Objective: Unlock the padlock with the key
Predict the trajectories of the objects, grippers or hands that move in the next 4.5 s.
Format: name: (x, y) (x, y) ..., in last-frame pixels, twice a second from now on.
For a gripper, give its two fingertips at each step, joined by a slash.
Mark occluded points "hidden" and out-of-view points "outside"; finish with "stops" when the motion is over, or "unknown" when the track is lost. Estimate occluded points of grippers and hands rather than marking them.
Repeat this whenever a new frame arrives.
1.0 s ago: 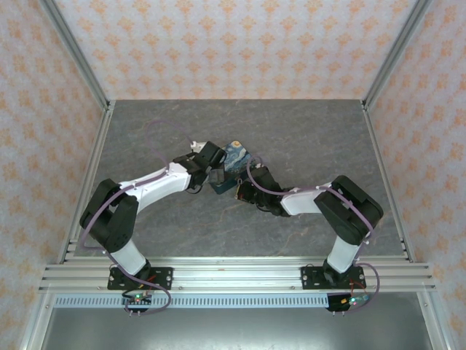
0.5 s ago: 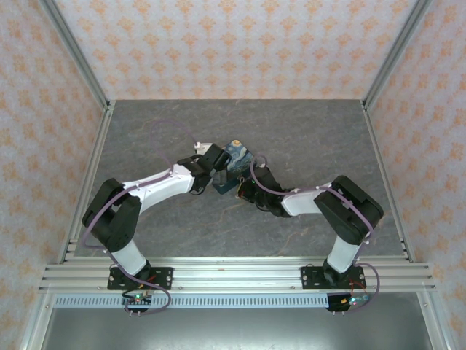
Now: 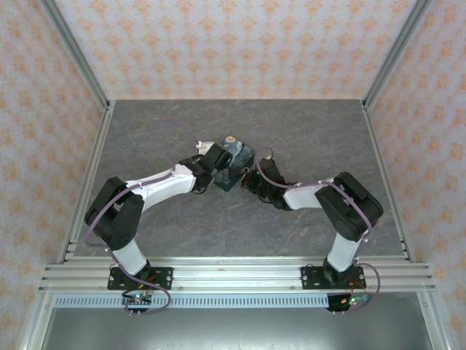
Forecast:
small teal padlock: (247, 174) (251, 170) (257, 175) (265, 187) (273, 199) stops
robot's left gripper: (195, 170)/(221, 170) (196, 170)/(221, 169) (196, 170)/(221, 169) (195, 170)/(220, 172) (188, 162)/(216, 162) (159, 150)/(188, 145) (120, 156)/(149, 147) (125, 164)/(151, 157) (140, 166)/(165, 164) (141, 164)/(166, 161)
robot's right gripper: (245, 178)/(245, 178) (248, 175)/(248, 175) (252, 174)/(252, 174) (263, 195)/(263, 195) (277, 199)/(286, 207) (294, 170)/(312, 186) (331, 149)/(355, 163) (327, 160)/(351, 170) (320, 160)/(344, 167) (320, 159)/(344, 167)

